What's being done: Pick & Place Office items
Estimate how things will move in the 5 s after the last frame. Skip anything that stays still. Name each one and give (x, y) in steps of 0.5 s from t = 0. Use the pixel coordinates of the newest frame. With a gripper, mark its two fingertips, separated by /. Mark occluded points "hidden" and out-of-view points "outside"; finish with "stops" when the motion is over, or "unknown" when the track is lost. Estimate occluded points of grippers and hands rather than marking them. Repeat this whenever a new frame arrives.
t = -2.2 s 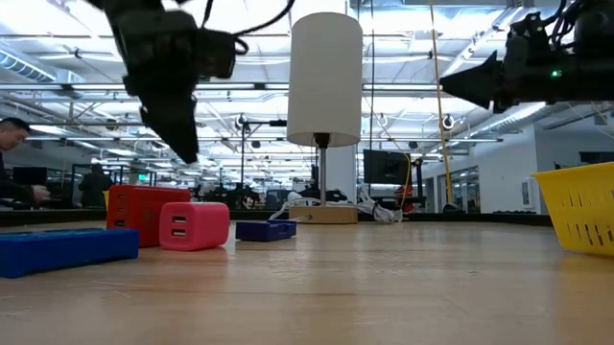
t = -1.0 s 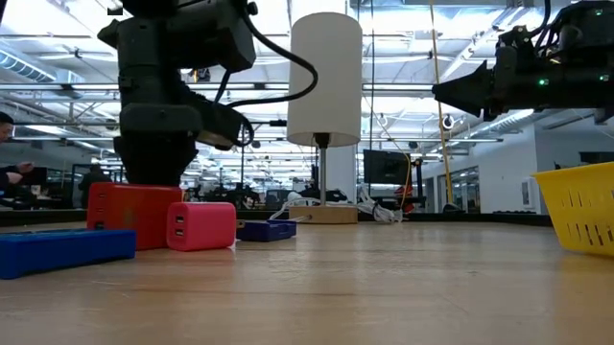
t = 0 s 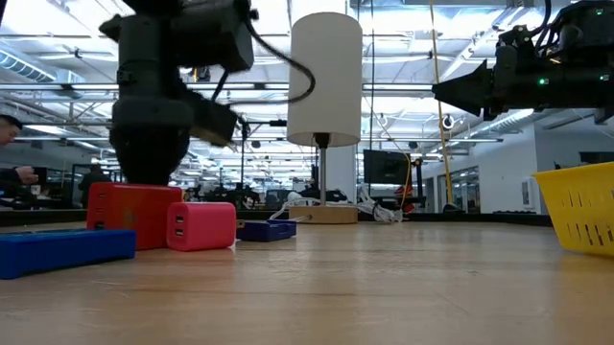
purple and white charger: hidden (297, 81) (320, 63) (312, 65) (311, 70) (310, 67) (308, 80) (300, 204) (347, 222) stops
robot's left gripper: (154, 224)/(154, 224) (297, 101)/(301, 91) (322, 84)/(325, 64) (313, 87)/(314, 65) (312, 90)/(313, 69) (314, 87)/(315, 65) (315, 93)/(316, 60) (310, 103)/(313, 78) (299, 119)/(306, 103) (295, 126)/(307, 104) (296, 126)/(307, 105)
robot's right gripper: (440, 96)/(441, 100) (438, 92)/(435, 97) (408, 96)/(403, 96) (356, 81)/(347, 67) (325, 73)/(317, 59) (324, 63)/(318, 53) (324, 64)/(320, 58) (324, 78)/(324, 77) (324, 91)/(321, 91) (368, 178)/(354, 175) (359, 210)/(349, 206)

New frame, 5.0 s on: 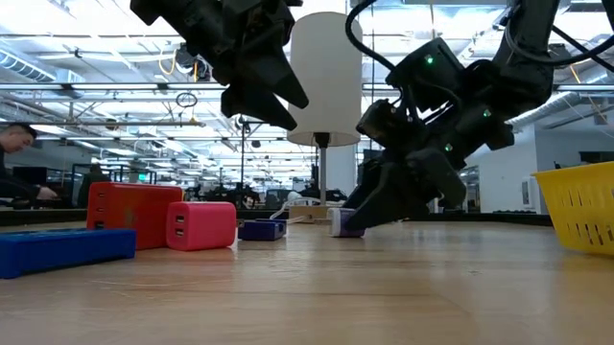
purple and white charger: (347, 222) (343, 193) (399, 104) (460, 36) (508, 21) (539, 11) hidden hidden hidden hidden hidden
robot's left gripper: (296, 126)/(307, 105) (293, 127)/(303, 107) (261, 65)/(260, 44) (189, 75)/(183, 53) (167, 90)/(160, 70) (162, 99)/(158, 83) stops
robot's right gripper: (359, 210)/(349, 206) (359, 184)/(352, 183) (405, 91)/(396, 96) (468, 15)/(454, 27) (505, 6)/(488, 21) outside/(544, 20) outside/(582, 28) outside outside outside outside

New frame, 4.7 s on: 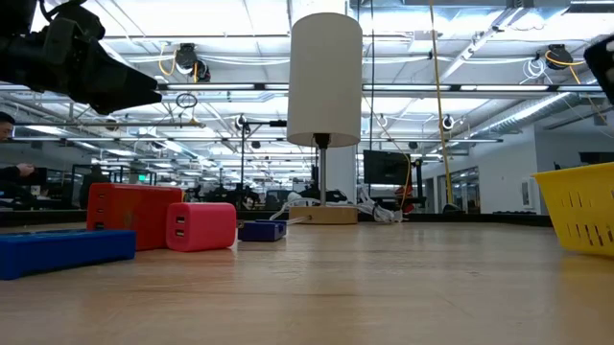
robot's right gripper: outside outside outside outside outside outside outside outside outside (509, 17)/(492, 32) (498, 27)/(488, 39)

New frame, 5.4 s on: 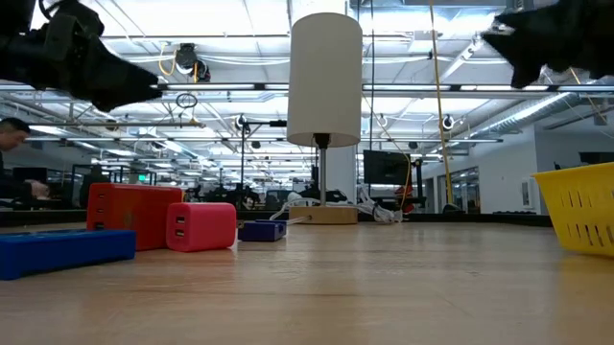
small dark blue box: (262, 230) (262, 230) (262, 230) (262, 230) (262, 230) (262, 230) (262, 230) (264, 229) (270, 188) (281, 84) (289, 7)
robot's left gripper: (164, 93)/(159, 79) (167, 65)/(162, 45) (178, 91)/(165, 56) (210, 121)/(200, 90) (246, 159)/(269, 142) (247, 233)/(283, 232) (218, 242)/(252, 248) (226, 243)/(244, 248) (248, 238)/(263, 243) (266, 129)/(279, 126) outside
robot's right gripper: (494, 28)/(483, 41) (485, 57)/(474, 69) (485, 78)/(474, 87) (482, 79)/(472, 85) (469, 80)/(466, 83) (469, 81)/(466, 85) (469, 83)/(466, 87) (469, 85)/(466, 89) stops

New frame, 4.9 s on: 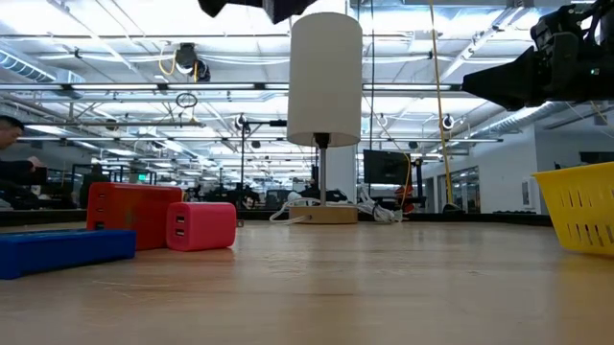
small dark blue box: (291, 1) (283, 33) (206, 48) (178, 78) (166, 112) (150, 125) hidden hidden hidden hidden hidden
robot's left gripper: (307, 4)/outside (307, 47)/(306, 18) (205, 51)/(201, 33) (169, 99)/(171, 87) (169, 119)/(177, 110) (151, 129)/(164, 122) (133, 147)/(147, 139) (134, 158)/(147, 151) (145, 155)/(160, 152) (146, 188)/(162, 187) (145, 194)/(162, 193)

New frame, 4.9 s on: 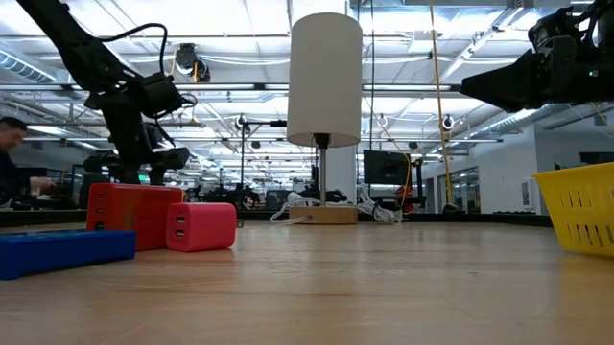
robot's left gripper: (145, 194)/(162, 193) (144, 194)/(162, 193) (141, 195)/(168, 194) (177, 140)/(196, 129) (202, 70)/(206, 44) outside (163, 63)/outside (115, 152)/(108, 96) (126, 187)/(144, 160) (109, 235)/(133, 223) (111, 235)/(127, 228)

